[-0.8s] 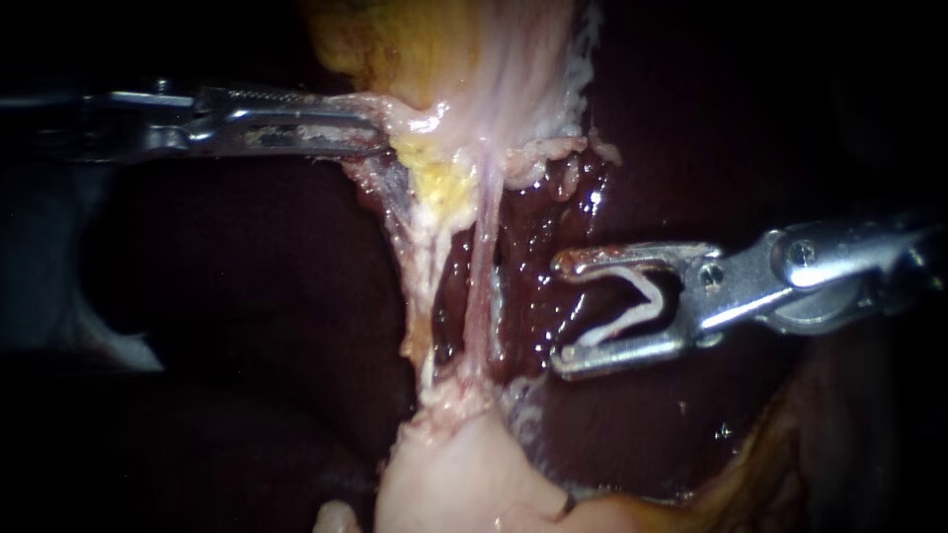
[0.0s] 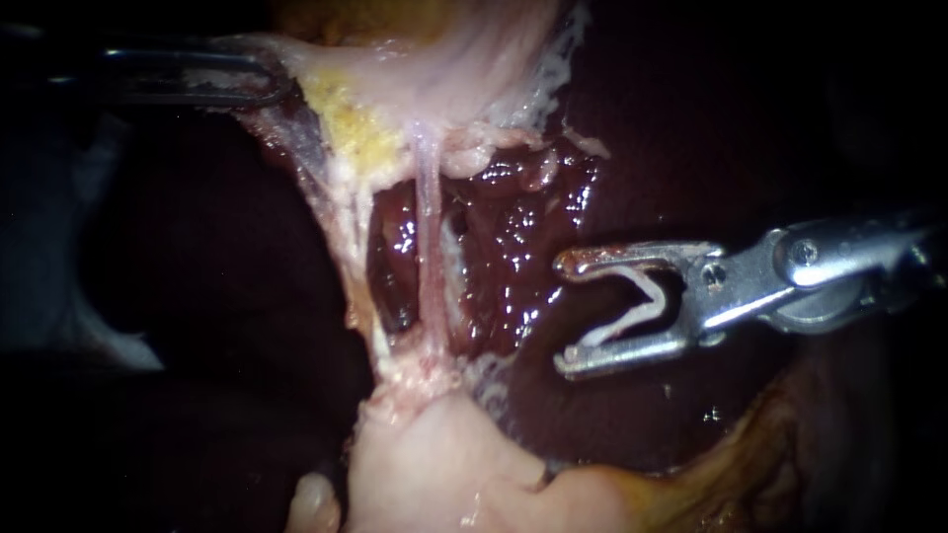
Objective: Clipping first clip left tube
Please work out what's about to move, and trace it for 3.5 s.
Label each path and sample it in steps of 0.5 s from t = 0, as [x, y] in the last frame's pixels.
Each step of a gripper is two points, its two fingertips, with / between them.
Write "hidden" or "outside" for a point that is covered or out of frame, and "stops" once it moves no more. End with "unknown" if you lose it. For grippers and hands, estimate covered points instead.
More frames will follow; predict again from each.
white surgical clip: [625, 305] [532, 313] [465, 335] [435, 334] [391, 361] [357, 388] [345, 390] [334, 393]
gallbladder with attached tubes: [407, 92] [413, 92] [417, 93] [422, 94] stops
left gripper: [286, 68]/[286, 87] [294, 70]/[294, 88] [303, 74]/[303, 92] [310, 77]/[310, 95] [320, 80]/[320, 98] stops
right gripper: [560, 264]/[560, 367] [470, 272]/[469, 374] [408, 298]/[403, 391] [387, 300]/[376, 387] [335, 329]/[335, 419] [308, 357]/[302, 438] [296, 370]/[291, 424] [283, 383]/[280, 410]

